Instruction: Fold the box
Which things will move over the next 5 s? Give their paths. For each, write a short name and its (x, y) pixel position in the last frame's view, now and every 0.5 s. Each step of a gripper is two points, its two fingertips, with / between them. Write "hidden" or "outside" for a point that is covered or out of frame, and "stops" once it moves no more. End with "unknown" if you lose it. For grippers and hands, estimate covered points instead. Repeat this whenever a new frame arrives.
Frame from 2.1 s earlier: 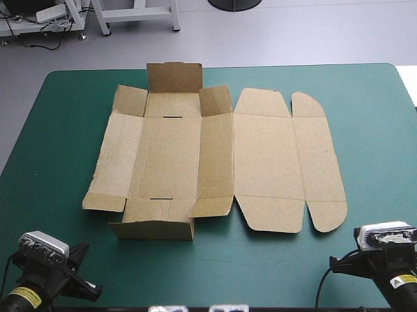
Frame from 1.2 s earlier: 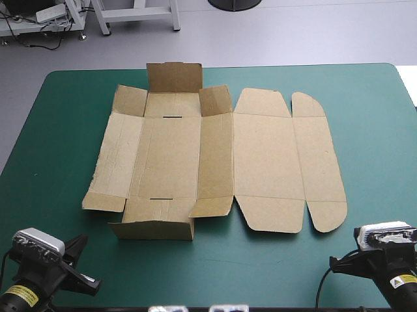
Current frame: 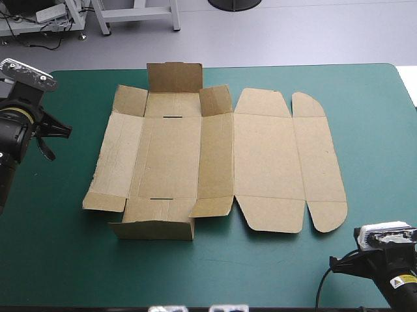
brown cardboard box: (216, 157) (216, 157) (216, 157) (216, 157) (216, 157) (217, 157) (227, 156) (229, 155) (230, 154) (226, 151) (234, 168)
left gripper: (39, 106)/(44, 108) (40, 139)/(44, 141) (67, 169)/(71, 169) (79, 165)/(83, 162) (95, 168)/(102, 163) (101, 172)/(108, 164) (116, 171)/(122, 163) (129, 169)/(134, 165) (140, 166)/(143, 164) (131, 145)/(134, 144) (145, 134)/(147, 135)

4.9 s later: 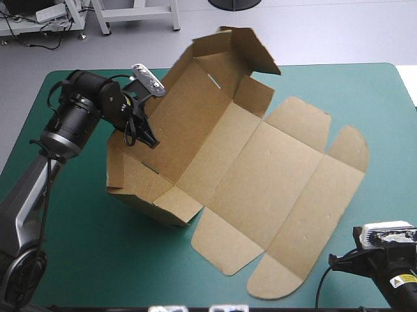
brown cardboard box: (236, 162) (221, 205) (234, 216) (232, 215) (231, 214) (231, 214) (231, 214) (229, 215) stops
left gripper: (141, 132)/(144, 133) (168, 145)/(170, 148) (195, 150)/(195, 153) (194, 153)/(194, 156) stops
right gripper: (366, 242)/(371, 241) (368, 238)/(373, 237) (380, 211)/(386, 210) outside (376, 92)/(379, 94) (358, 100)/(361, 102) (331, 118)/(332, 122) (319, 134)/(320, 137) (310, 149)/(311, 152) (302, 159)/(303, 162) (297, 177)/(298, 180)

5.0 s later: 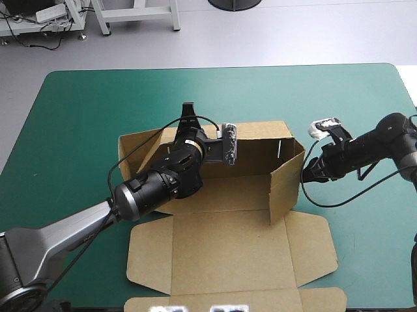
brown cardboard box: (226, 215) (226, 215) (226, 215) (225, 215) (225, 214) (225, 214) (227, 212) (230, 210) (231, 209) stops
left gripper: (193, 155)/(193, 158) (193, 155)/(193, 159) (193, 155)/(193, 159) (192, 155)/(192, 158) (192, 155)/(192, 158) (193, 155)/(193, 158) (193, 155)/(193, 158) (193, 154)/(193, 157) (194, 153)/(194, 158) (197, 151)/(198, 165) (196, 138)/(201, 172)
right gripper: (296, 177)/(298, 180) (299, 179)/(300, 181) (291, 183)/(293, 186) (287, 180)/(289, 183) (283, 177)/(287, 181) (279, 174)/(286, 180) (276, 167)/(286, 174) (275, 155)/(285, 164) (271, 146)/(282, 155) (273, 140)/(280, 146) (274, 140)/(279, 143)

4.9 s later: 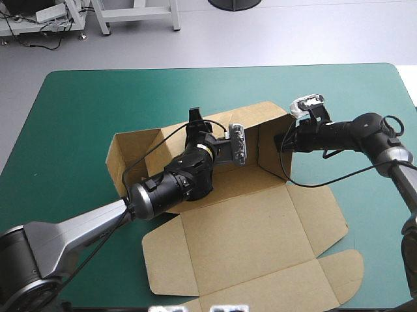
brown cardboard box: (232, 207) (236, 209) (242, 210) (253, 210) (258, 209) (259, 206) (261, 204) stops
left gripper: (201, 148)/(205, 177) (183, 112)/(193, 160) (158, 86)/(172, 144) (98, 103)/(105, 126) (79, 115)/(84, 125) (86, 122)/(90, 131) (88, 123)/(92, 132) stops
right gripper: (274, 139)/(278, 142) (277, 142)/(281, 145) (280, 144)/(284, 146) (288, 141)/(292, 142) (285, 139)/(289, 140) (282, 134)/(288, 134) (288, 120)/(298, 120) (297, 105)/(310, 106) (309, 103)/(321, 106) (298, 119)/(310, 119) (287, 133)/(299, 132)

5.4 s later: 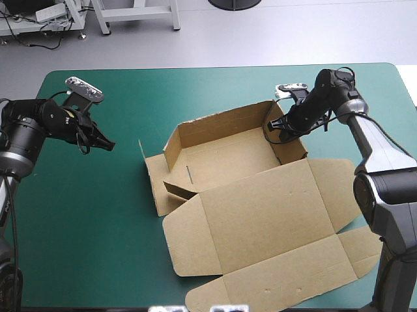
brown cardboard box: (259, 202) (251, 171) (250, 134) (252, 123) (250, 123) (250, 123) (252, 121) (247, 117) (242, 117) (237, 116) (227, 128)
left gripper: (91, 123)/(94, 132) (87, 106)/(92, 112) (99, 94)/(103, 98) (116, 90)/(119, 93) (128, 85)/(130, 88) (138, 85)/(140, 88) (143, 84)/(145, 86) (141, 83)/(147, 84) (141, 83)/(146, 82) (140, 84)/(145, 81) (140, 90)/(146, 87)
right gripper: (280, 139)/(292, 138) (284, 102)/(289, 103) (306, 61)/(310, 63) (316, 51)/(320, 53) (313, 52)/(317, 54) (308, 51)/(312, 53) (302, 51)/(307, 53) (296, 49)/(301, 51) (292, 49)/(297, 51) (288, 48)/(293, 50) (274, 60)/(279, 61)

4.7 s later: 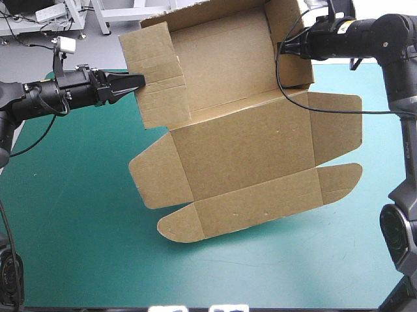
brown cardboard box: (235, 116) (222, 134) (213, 142) (206, 141) (207, 148) (207, 180) (205, 198) (205, 199) (204, 198) (202, 195) (202, 195)
left gripper: (139, 84)/(145, 80) (140, 94)/(146, 91) (137, 100)/(143, 97) (131, 99)/(136, 96) (131, 105)/(139, 102) (139, 126)/(146, 125) (144, 137)/(150, 137) (147, 138)/(153, 138) (149, 138)/(155, 138) (145, 127)/(157, 127) (139, 109)/(153, 106)
right gripper: (287, 47)/(291, 49) (267, 66)/(271, 68) (256, 73)/(261, 75) (251, 72)/(256, 74) (252, 81)/(258, 82) (255, 116)/(260, 116) (252, 138)/(257, 138) (250, 142)/(255, 142) (250, 143)/(257, 142) (252, 140)/(265, 138) (257, 125)/(270, 123)

